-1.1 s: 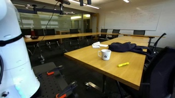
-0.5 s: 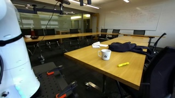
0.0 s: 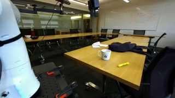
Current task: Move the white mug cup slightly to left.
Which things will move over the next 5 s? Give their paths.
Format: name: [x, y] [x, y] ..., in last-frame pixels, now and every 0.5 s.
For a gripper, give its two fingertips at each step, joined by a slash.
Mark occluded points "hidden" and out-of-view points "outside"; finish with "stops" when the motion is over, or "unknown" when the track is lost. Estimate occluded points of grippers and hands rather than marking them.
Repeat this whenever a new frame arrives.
white mug: [106, 54] [106, 54] [106, 54] [106, 54] [103, 53] [98, 51] [94, 51] [95, 53] [91, 54] stops
gripper: [97, 17]/[93, 17] [100, 39]/[98, 36] [104, 49]/[102, 46] [107, 54]/[106, 51] [107, 54]/[107, 53] [102, 51]/[102, 51] [95, 50]/[94, 50] [99, 54]/[98, 53] [94, 53]/[94, 53] [95, 51]/[93, 49] [98, 36]/[92, 34]

